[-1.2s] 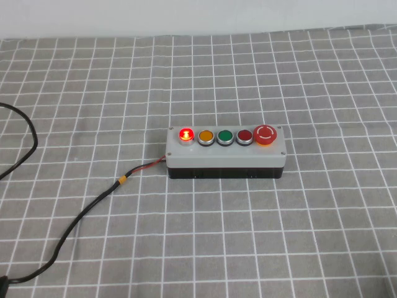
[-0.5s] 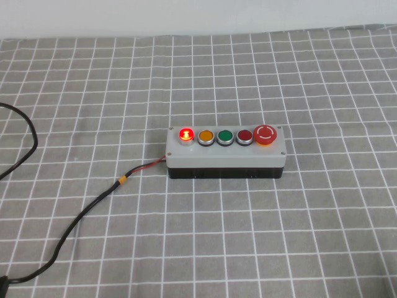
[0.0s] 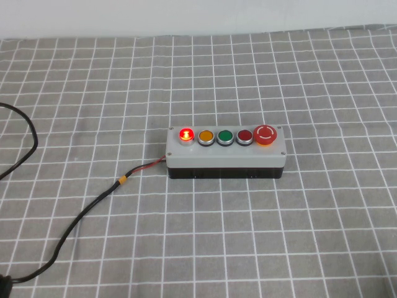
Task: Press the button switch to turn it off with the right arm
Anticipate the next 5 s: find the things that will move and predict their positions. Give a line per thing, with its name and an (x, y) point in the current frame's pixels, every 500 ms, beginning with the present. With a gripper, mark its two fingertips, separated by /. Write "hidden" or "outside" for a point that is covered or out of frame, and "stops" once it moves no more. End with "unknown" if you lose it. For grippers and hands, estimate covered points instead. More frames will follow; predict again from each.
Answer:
right gripper: outside outside outside outside outside (253, 113)/(252, 103) (180, 122)/(175, 114) (166, 129)/(161, 122) (194, 109)/(188, 101) (241, 65)/(235, 55) (289, 22)/(282, 10)

